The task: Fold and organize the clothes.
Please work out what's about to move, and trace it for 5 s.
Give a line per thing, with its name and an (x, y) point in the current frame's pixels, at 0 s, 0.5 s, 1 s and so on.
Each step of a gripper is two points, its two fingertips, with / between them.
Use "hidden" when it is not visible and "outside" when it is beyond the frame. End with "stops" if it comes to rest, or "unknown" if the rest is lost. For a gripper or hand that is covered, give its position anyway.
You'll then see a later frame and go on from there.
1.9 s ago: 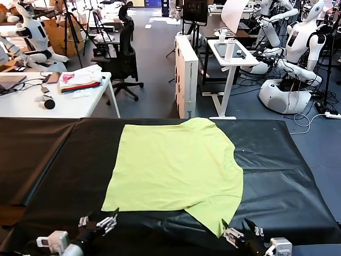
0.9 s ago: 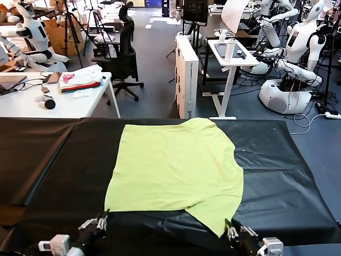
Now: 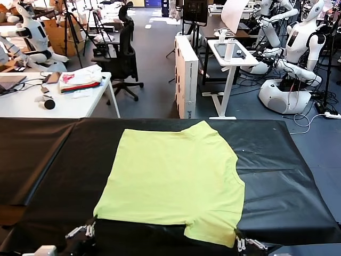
lime green t-shirt: (176, 180) (178, 173) (177, 162) (176, 159) (176, 157) (176, 157) (176, 157) (175, 159) (174, 163) (170, 174) (168, 179)
robot's left gripper: (98, 213)/(101, 212) (108, 184)/(110, 183) (113, 162)/(115, 161) (112, 157)/(114, 157) (113, 157)/(115, 156) (102, 167)/(121, 163) (105, 180)/(124, 177) (112, 181)/(117, 180) (107, 183)/(109, 183) (100, 196)/(102, 196) (83, 206)/(106, 203)
robot's right gripper: (235, 207)/(232, 207) (232, 182)/(231, 182) (227, 163)/(225, 163) (226, 159)/(224, 159) (229, 159)/(220, 159) (244, 175)/(223, 177) (242, 187)/(222, 191) (234, 189)/(231, 189) (242, 198)/(240, 198) (241, 206)/(239, 207) (251, 193)/(229, 198)

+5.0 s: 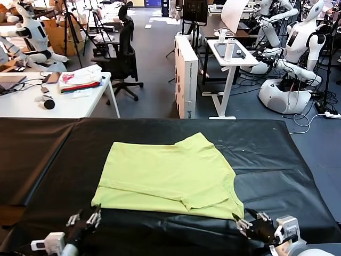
lime green t-shirt: (168, 179) (168, 179) (168, 179) (168, 179) (168, 179) (168, 179) (168, 179) (168, 180) (169, 183) (169, 188) (169, 192)
robot's left gripper: (83, 206)/(106, 203) (89, 176)/(110, 173) (109, 155)/(127, 154) (111, 145)/(127, 144) (108, 140)/(124, 139) (110, 142)/(123, 141) (117, 142)/(118, 142) (112, 139)/(114, 139) (113, 147)/(114, 147) (108, 162)/(109, 162) (101, 172)/(103, 172)
robot's right gripper: (251, 193)/(229, 198) (254, 157)/(233, 159) (229, 146)/(212, 149) (222, 138)/(206, 140) (222, 139)/(206, 141) (217, 142)/(207, 143) (212, 143)/(211, 143) (217, 143)/(216, 143) (226, 156)/(224, 156) (232, 172)/(231, 172) (230, 187)/(228, 187)

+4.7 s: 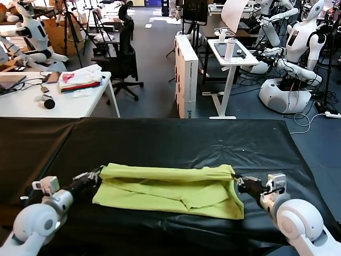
robot's left gripper: (103, 167)/(105, 167) (99, 177)/(101, 177) (93, 182)/(101, 182) (82, 178)/(101, 175) (98, 166)/(115, 164) (106, 169)/(114, 168) (106, 168)/(107, 168) (96, 167)/(111, 164) (94, 179)/(109, 174) (92, 180)/(106, 174) (100, 184)/(113, 179)
robot's right gripper: (231, 177)/(229, 178) (229, 193)/(227, 193) (234, 185)/(221, 187) (248, 170)/(228, 170) (242, 167)/(223, 167) (236, 169)/(224, 169) (236, 166)/(234, 166) (242, 151)/(225, 153) (241, 160)/(221, 171) (249, 172)/(228, 183) (249, 174)/(228, 185)

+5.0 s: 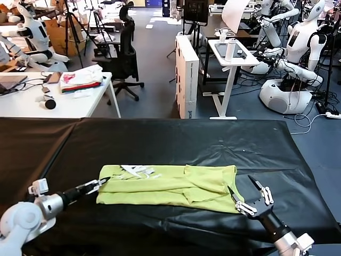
lime green t-shirt: (171, 188) (171, 188) (163, 187) (154, 186) (154, 185) (166, 185) (176, 186) stops
robot's left gripper: (100, 184)/(113, 179) (106, 186)/(118, 181) (112, 185)/(115, 184) (103, 180)/(105, 179) (91, 174)/(93, 174) (143, 171)/(145, 171) (180, 174)/(182, 174) (190, 178)/(192, 178) (194, 182)/(196, 182) (194, 186)/(209, 182) (201, 190)/(217, 186)
robot's right gripper: (249, 174)/(228, 185) (247, 174)/(226, 185) (248, 174)/(227, 184) (251, 172)/(230, 181) (254, 171)/(232, 179) (260, 177)/(238, 184) (260, 180)/(238, 187) (260, 181)/(238, 187) (260, 181)/(238, 188) (255, 180)/(234, 188) (242, 178)/(222, 188)

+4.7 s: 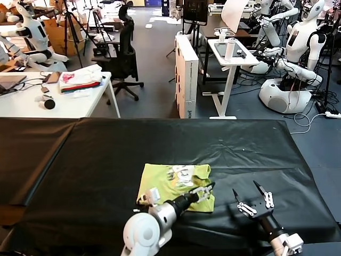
robot's left gripper: (200, 187)/(216, 183) (195, 176)/(211, 172) (162, 164)/(178, 160) (159, 167)/(175, 164) (159, 168)/(175, 164) (159, 169)/(175, 165) (156, 170)/(173, 167) (137, 172)/(155, 170) (138, 183)/(156, 179) (141, 184)/(156, 179) (144, 184)/(158, 180)
robot's right gripper: (252, 178)/(231, 186) (226, 182)/(207, 197) (207, 193)/(192, 213) (204, 193)/(191, 210) (201, 197)/(194, 206) (208, 199)/(206, 201) (218, 191)/(211, 199) (261, 179)/(239, 184) (265, 177)/(242, 180) stops

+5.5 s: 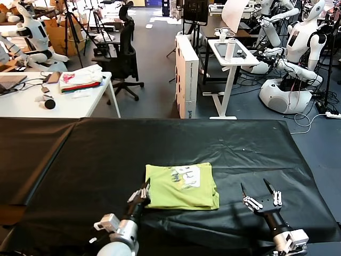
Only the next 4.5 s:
lime green t-shirt: (181, 187) (152, 179) (115, 169) (129, 171) (151, 175) (168, 178) (170, 178) (172, 178) (185, 177) (199, 176)
robot's left gripper: (150, 179)/(152, 178) (127, 165)/(129, 164) (92, 148)/(95, 147) (151, 151)/(153, 150) (188, 167)/(197, 164) (160, 143)/(178, 143) (133, 146)/(153, 152) (117, 151)/(137, 157) (106, 155)/(127, 159) (105, 157)/(125, 161)
robot's right gripper: (264, 177)/(241, 181) (262, 177)/(239, 181) (261, 179)/(238, 182) (264, 185)/(241, 188) (250, 181)/(229, 185) (223, 186)/(204, 189) (204, 182)/(186, 185) (198, 179)/(192, 180) (219, 180)/(218, 180) (238, 179)/(236, 179)

